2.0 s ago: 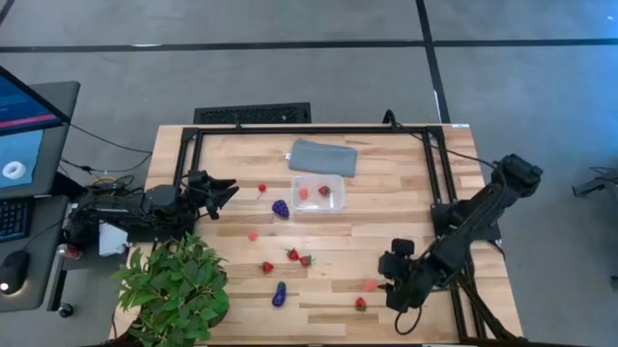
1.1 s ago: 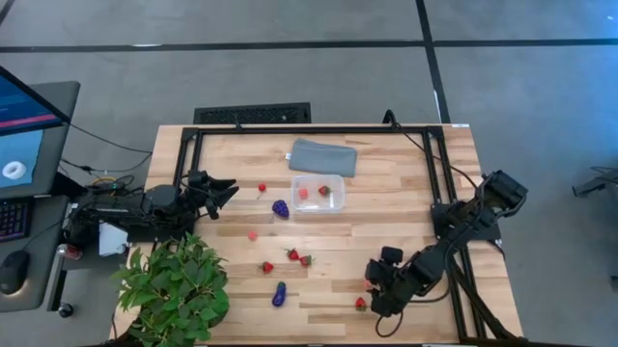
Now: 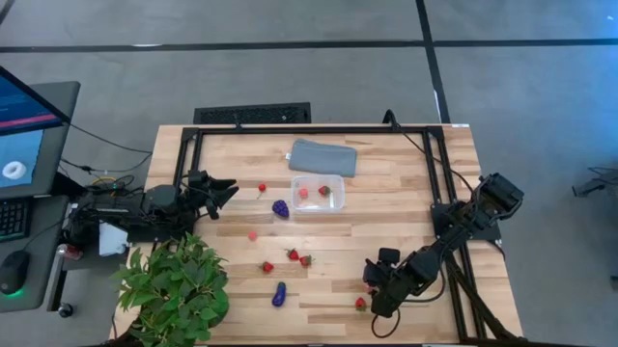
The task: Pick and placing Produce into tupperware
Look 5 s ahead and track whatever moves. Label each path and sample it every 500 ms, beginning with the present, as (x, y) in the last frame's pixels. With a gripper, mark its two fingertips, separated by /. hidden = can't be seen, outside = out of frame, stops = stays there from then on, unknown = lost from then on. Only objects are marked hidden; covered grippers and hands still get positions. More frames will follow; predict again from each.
pink raspberry: (370, 285) (370, 285) (370, 285) (370, 285) (370, 285) (367, 278) (358, 245) (349, 212) (340, 187) (330, 177) (324, 179)
robot's right gripper: (369, 293)/(371, 277) (369, 290)/(371, 279) (370, 290)/(371, 280) (370, 290)/(371, 281) (369, 290)/(371, 281) (367, 288)/(369, 279) (358, 266)/(361, 258) (349, 221)/(352, 213) (341, 182)/(346, 175) (331, 175)/(335, 168) (322, 181)/(326, 175)

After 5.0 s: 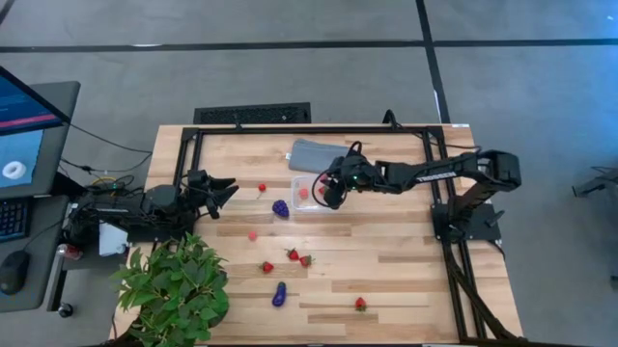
pink raspberry: (324, 179) (323, 181) (304, 203) stops
robot's left gripper: (236, 181)/(239, 187) (236, 181)/(238, 187) (236, 181)/(238, 187) (241, 193)/(242, 201) (243, 186)/(248, 193) (255, 180)/(261, 187) (258, 180)/(266, 185) (257, 182)/(266, 187) stops
robot's right gripper: (322, 181)/(326, 175) (321, 185)/(325, 178) (319, 190)/(325, 178) (331, 200)/(335, 184) (366, 207)/(373, 192) (374, 219)/(381, 204) (376, 222)/(382, 206) stops

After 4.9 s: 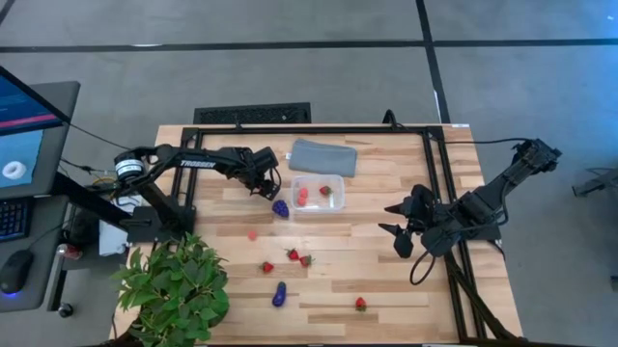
robot's left gripper: (258, 184)/(268, 190) (259, 185)/(268, 192) (260, 186)/(269, 193) (260, 186)/(269, 193) (261, 186)/(268, 192) (261, 186)/(267, 191) (261, 186)/(267, 191) (262, 187)/(267, 190) (267, 182)/(272, 185) (279, 170)/(283, 174) (302, 176)/(304, 181)

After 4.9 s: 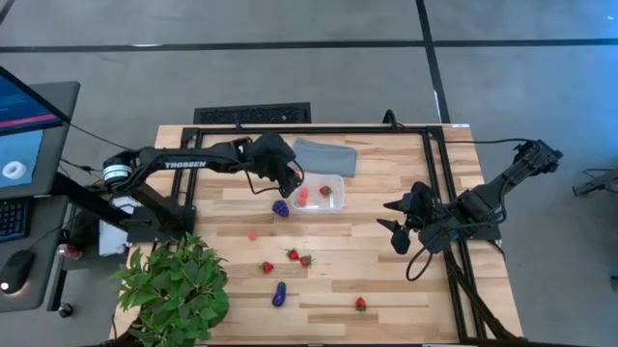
red cherry: (296, 184) (302, 185) (309, 190) hidden (320, 204) stops
robot's left gripper: (298, 175)/(301, 180) (306, 179)/(307, 184) (311, 186)/(313, 191) (312, 185)/(315, 193) (314, 183)/(315, 195) (283, 181)/(281, 195) (276, 190)/(275, 203) (282, 199)/(277, 212) (284, 193)/(278, 210) (285, 195)/(279, 214) (285, 201)/(280, 219)

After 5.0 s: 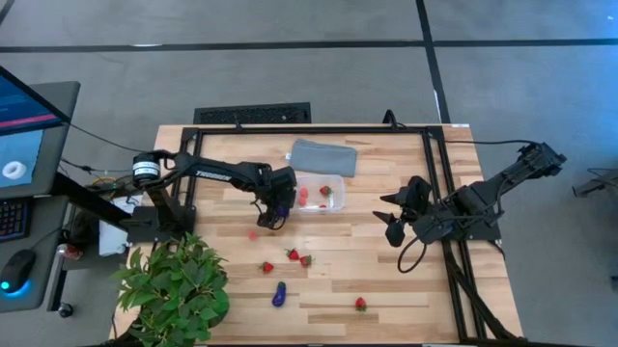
purple grape bunch: (280, 208) (280, 208) (279, 208) (279, 208) (278, 207) (288, 195) (297, 183) (307, 177) (312, 180) (311, 188) (311, 195)
robot's left gripper: (285, 201)/(280, 219) (283, 202)/(279, 217) (282, 204)/(280, 215) (277, 207)/(275, 218) (278, 202)/(276, 214) (286, 189)/(285, 202) (298, 176)/(299, 189) (306, 168)/(308, 181) (312, 174)/(315, 186) (313, 180)/(316, 191) (311, 180)/(314, 193)

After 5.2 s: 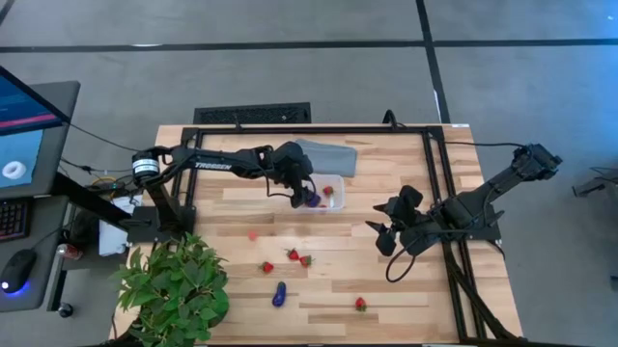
purple grape bunch: (311, 199) (320, 200) (324, 199) stops
robot's left gripper: (311, 180)/(315, 194) (308, 184)/(309, 197) (279, 191)/(278, 204) (254, 199)/(254, 212) (250, 220)/(249, 234) (251, 223)/(250, 237) (254, 228)/(252, 242) (256, 230)/(254, 244) (255, 232)/(255, 242) (255, 234)/(254, 241) (267, 228)/(266, 234)
robot's right gripper: (367, 222)/(375, 206) (367, 221)/(375, 206) (369, 221)/(377, 205) (368, 215)/(376, 200) (367, 211)/(376, 196) stops

